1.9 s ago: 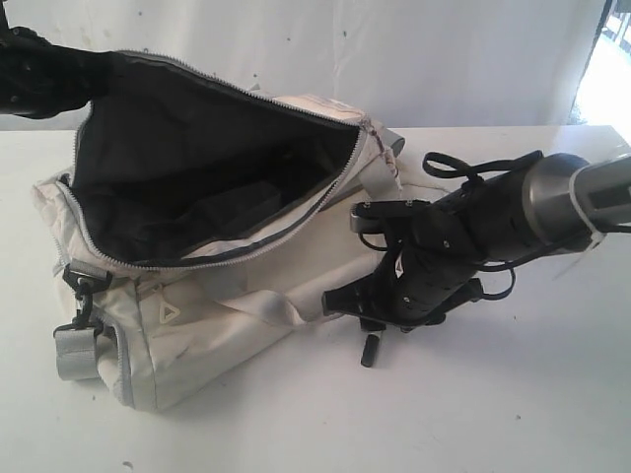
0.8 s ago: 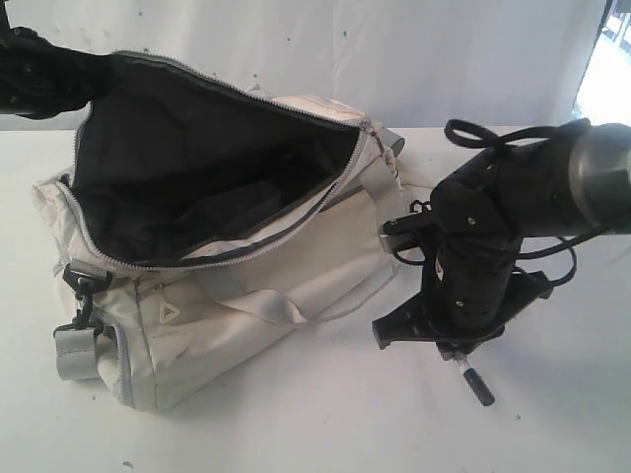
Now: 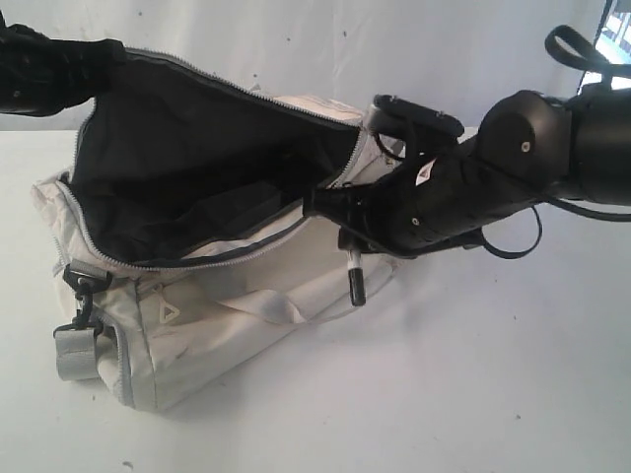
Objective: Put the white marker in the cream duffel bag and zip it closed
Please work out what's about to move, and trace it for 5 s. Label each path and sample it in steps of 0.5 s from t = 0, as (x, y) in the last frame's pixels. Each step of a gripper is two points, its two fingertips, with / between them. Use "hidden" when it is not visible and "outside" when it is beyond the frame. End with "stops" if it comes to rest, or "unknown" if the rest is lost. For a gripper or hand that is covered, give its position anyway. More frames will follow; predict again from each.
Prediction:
white marker with black cap: (353, 249) (299, 201) hidden hidden hidden hidden hidden hidden hidden hidden hidden
cream duffel bag: (223, 225) (223, 225) (223, 225) (223, 225) (223, 225) (227, 232) (230, 240) stops
robot's left gripper: (101, 80)/(103, 80) (101, 80)/(103, 79) (101, 80)/(103, 79) (104, 81)/(106, 81) (105, 84)/(107, 84) (118, 107)/(120, 107) (130, 164)/(132, 166) (120, 207)/(134, 226) (94, 194)/(150, 214) (41, 218)/(118, 236) outside/(85, 203)
robot's right gripper: (346, 243)/(360, 246) (294, 185)/(307, 189) (266, 159)/(276, 167) (259, 137)/(294, 174) (243, 184)/(289, 214) (278, 258)/(286, 259) (335, 274)/(340, 274) (371, 285)/(377, 285) (396, 245)/(401, 246) (404, 181)/(438, 191) (386, 147)/(418, 154)

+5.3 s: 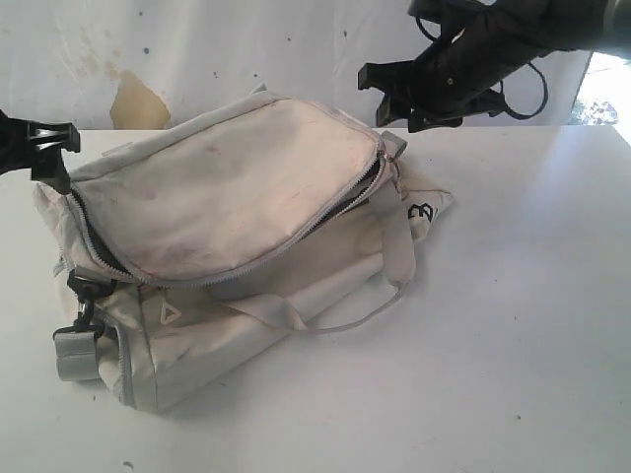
cream duffel bag: (231, 241) (232, 241) (237, 241) (250, 241) (269, 246) (282, 249) stops
robot's left gripper: outside/(74, 187) (32, 235)/(114, 207) (74, 244)/(136, 218) (96, 187)/(99, 186) (117, 165)/(120, 165) (73, 150)/(131, 143) (133, 114)/(177, 99) (263, 152)/(308, 147) (344, 198)/(387, 199) (406, 223)/(448, 229) (408, 234)/(447, 242)
robot's right gripper: (379, 119)/(410, 125) (366, 124)/(402, 127) (344, 141)/(373, 141) (392, 160)/(396, 161) (419, 169)/(423, 170) (437, 196)/(441, 197) (428, 187)/(432, 188) (414, 197)/(417, 198) (409, 190)/(412, 192) stops

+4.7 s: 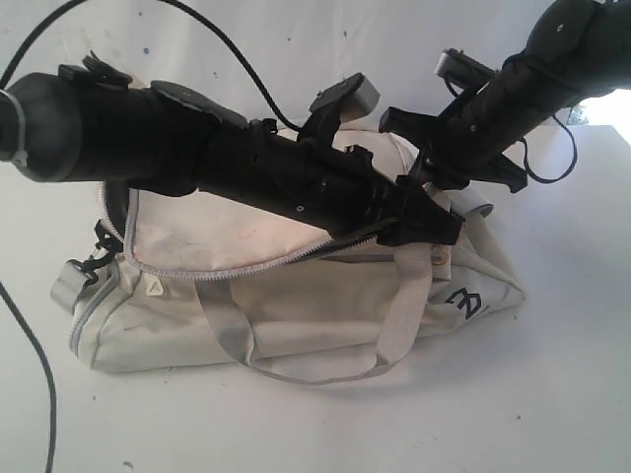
robot's left gripper: (416, 222)/(457, 227) (404, 235)/(445, 245) (417, 218)/(461, 232) (411, 220)/(454, 234) (416, 217)/(462, 216) (421, 243)/(466, 241) (399, 231)/(444, 237) (398, 229)/(441, 235) (403, 221)/(444, 235) (398, 215)/(438, 231) (383, 201)/(420, 224)
robot's right gripper: (407, 187)/(411, 189) (407, 187)/(410, 188) (407, 187)/(410, 189) (407, 187)/(410, 189) (405, 193)/(408, 194) (398, 192)/(401, 193) (398, 190)/(401, 192) (397, 190)/(400, 191) (397, 188)/(400, 190) (395, 183)/(398, 184) (384, 167)/(386, 169)

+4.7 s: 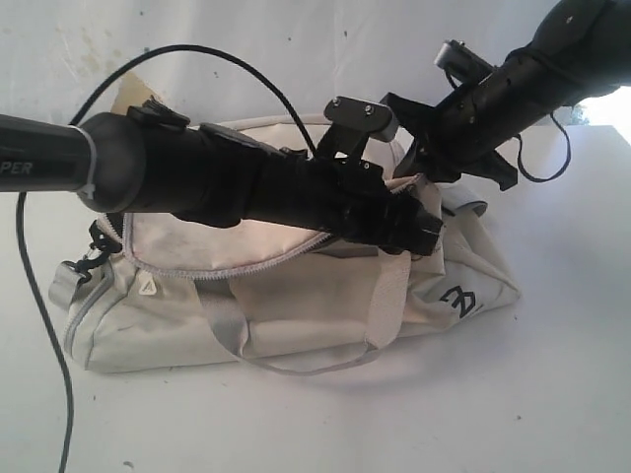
robot's left gripper: (400, 206)/(438, 225) (376, 196)/(415, 217) (376, 192)/(412, 218) (369, 189)/(408, 210) (365, 189)/(404, 209) (375, 203)/(415, 218) (377, 194)/(392, 199) (395, 216)/(396, 216) (391, 230)/(391, 230) (359, 215)/(384, 227) (349, 225)/(384, 238)
robot's right gripper: (397, 178)/(400, 180) (380, 160)/(383, 163) (380, 158)/(382, 161) (375, 150)/(378, 153) (372, 155)/(374, 158) (372, 156)/(375, 159) (372, 156)/(374, 159) (374, 162)/(376, 165) (381, 163)/(384, 166) stops

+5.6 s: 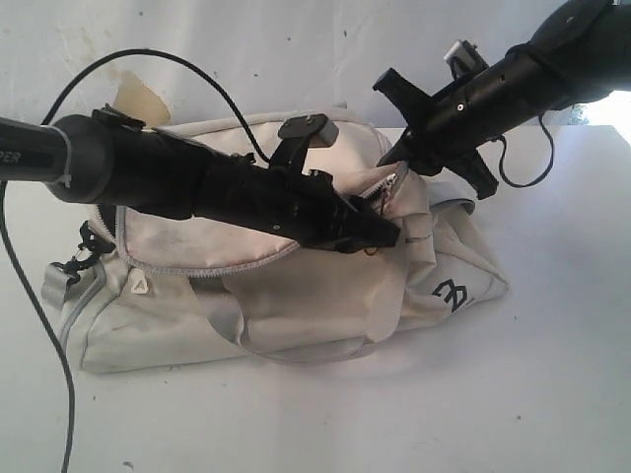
robot's left gripper: (367, 226)/(398, 234) (377, 247)/(379, 247) (324, 255)/(325, 256) (131, 250)/(133, 250) (46, 263)/(48, 264) (45, 197)/(47, 197) (121, 143)/(122, 143) (126, 106)/(127, 107) stops
robot's right gripper: (384, 165)/(387, 168) (384, 168)/(387, 170) (397, 178)/(400, 180) (395, 193)/(399, 195) (418, 190)/(421, 191) (427, 196)/(431, 197) (417, 164)/(458, 166) (387, 141)/(434, 144) (266, 173)/(303, 161) (185, 186)/(218, 160) (139, 184)/(171, 152)

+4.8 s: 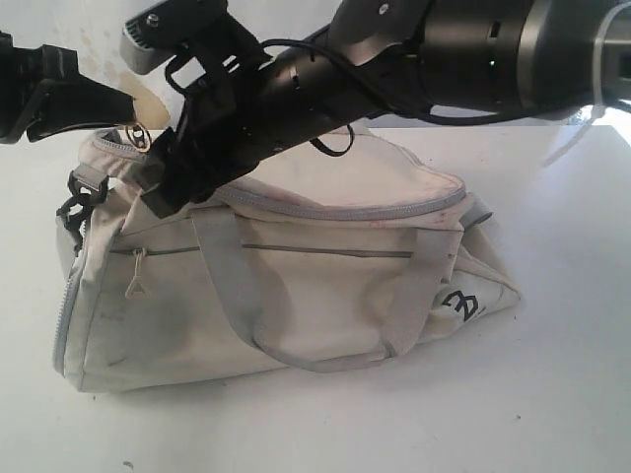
cream duffel bag: (276, 251) (275, 251) (277, 252) (279, 253) (275, 253) (260, 252) (261, 251) (260, 264) stops
robot's left gripper: (127, 108)/(129, 108) (127, 113)/(129, 112) (125, 120)/(127, 120) (110, 116)/(112, 115) (46, 71)/(48, 71) (39, 74)/(41, 74) (37, 76)/(47, 76) outside/(52, 55) (34, 47)/(57, 47) outside outside
robot's right gripper: (146, 182)/(180, 148) (147, 191)/(175, 163) (166, 182)/(169, 179) (194, 204)/(195, 202) (198, 209)/(199, 208) (205, 198)/(207, 197) (210, 196)/(213, 195) (195, 205)/(232, 191) (257, 218)/(299, 215) (352, 194)/(367, 194) (515, 197)/(515, 197)

